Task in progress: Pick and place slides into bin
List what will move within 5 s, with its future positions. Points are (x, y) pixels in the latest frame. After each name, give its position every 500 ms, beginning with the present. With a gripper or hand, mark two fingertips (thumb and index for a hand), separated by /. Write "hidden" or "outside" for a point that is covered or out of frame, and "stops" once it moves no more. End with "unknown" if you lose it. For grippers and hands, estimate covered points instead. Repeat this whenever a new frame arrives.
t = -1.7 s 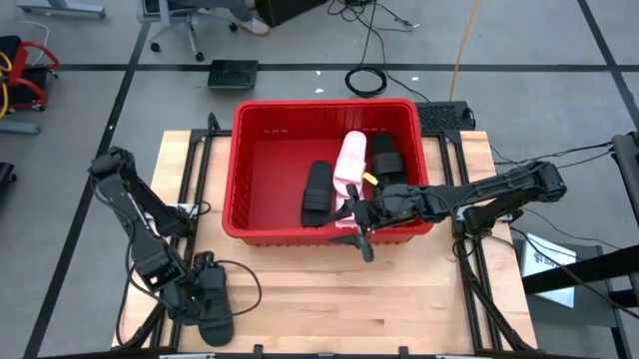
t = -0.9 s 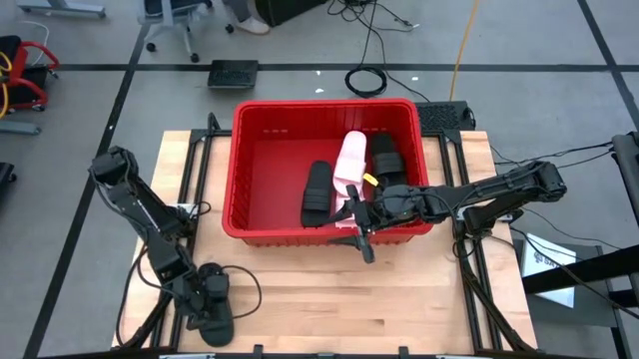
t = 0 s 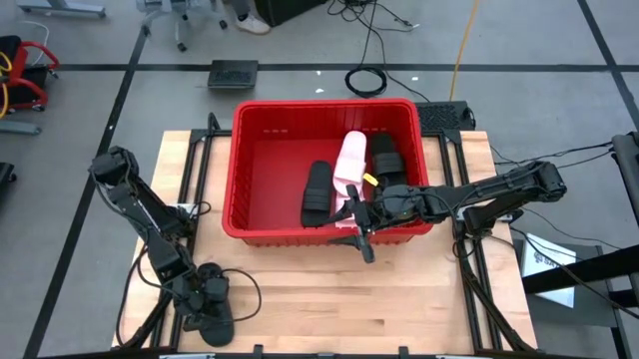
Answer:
black slide sandal: (215, 304) (222, 305) (231, 298) (243, 279) (255, 244) (266, 185) (277, 137) (292, 136) (303, 142) (310, 153) (315, 156)
robot's left gripper: (216, 314)/(216, 314) (219, 321)/(218, 322) (228, 330)/(228, 331) (235, 316)/(234, 317) (252, 266)/(252, 266) (272, 205)/(271, 206) (279, 151)/(279, 151) (291, 144)/(291, 145) (302, 155)/(301, 156) (309, 168)/(309, 168) (315, 168)/(315, 168)
robot's right gripper: (326, 240)/(323, 223) (326, 240)/(323, 223) (326, 240)/(323, 223) (326, 241)/(323, 224) (326, 239)/(322, 222) (348, 181)/(354, 164) (359, 152)/(366, 137) (359, 138)/(366, 125) (356, 134)/(362, 121) (352, 139)/(357, 126) (352, 140)/(358, 127)

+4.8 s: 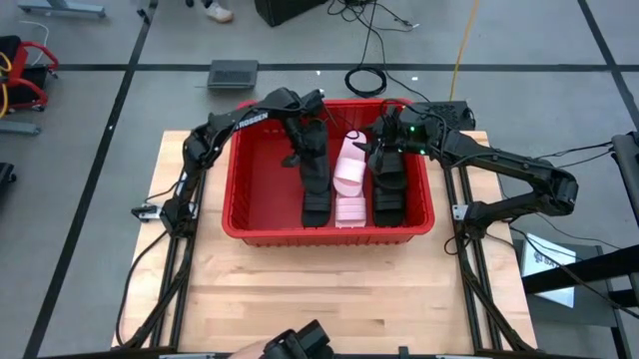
black slide sandal: (315, 157) (316, 155) (318, 154) (318, 154) (319, 157) (319, 152) (319, 151) (321, 154) (318, 165) (318, 171) (318, 171)
human hand: (275, 354)/(280, 339) (277, 354)/(281, 339) (279, 354)/(283, 338) (280, 354)/(284, 338) (290, 356)/(303, 340) (287, 354)/(302, 328) (287, 350)/(304, 324) (292, 353)/(310, 333) (299, 356)/(310, 336) (298, 355)/(312, 327) (282, 355)/(295, 327)
robot's left gripper: (313, 169)/(313, 169) (318, 166)/(318, 167) (315, 164)/(313, 168) (316, 158)/(311, 167) (318, 153)/(313, 166) (320, 135)/(315, 149) (323, 131)/(320, 145) (328, 144)/(323, 157) (326, 150)/(321, 163) (328, 135)/(324, 149) (324, 111)/(322, 127)

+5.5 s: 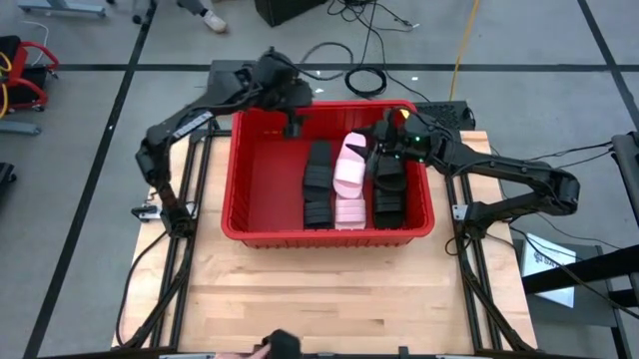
robot's left gripper: (311, 98)/(310, 117) (288, 102)/(289, 122) (283, 139)/(279, 160) (279, 156)/(277, 177) (262, 172)/(261, 193) (261, 192)/(260, 212) (243, 198)/(239, 219) (234, 189)/(232, 210) (236, 187)/(234, 207) (228, 181)/(227, 201) (226, 174)/(227, 193)
robot's right gripper: (346, 142)/(351, 129) (347, 154)/(350, 138) (348, 171)/(349, 155) (354, 198)/(352, 182) (355, 205)/(353, 188) (358, 215)/(354, 198) (379, 217)/(373, 200) (398, 206)/(392, 190) (407, 200)/(402, 184) (420, 199)/(414, 183) (428, 194)/(423, 179)

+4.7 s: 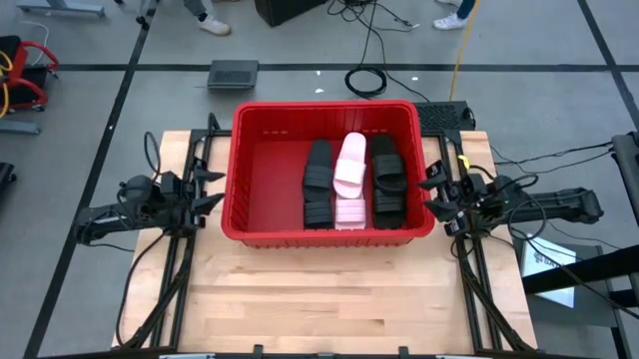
robot's left gripper: (225, 176)/(225, 195) (226, 177)/(227, 196) (230, 179)/(232, 198) (236, 180)/(240, 198) stops
robot's right gripper: (425, 199)/(419, 183) (433, 195)/(428, 179) (430, 198)/(425, 182) (418, 202)/(415, 186) (401, 210)/(400, 195) stops

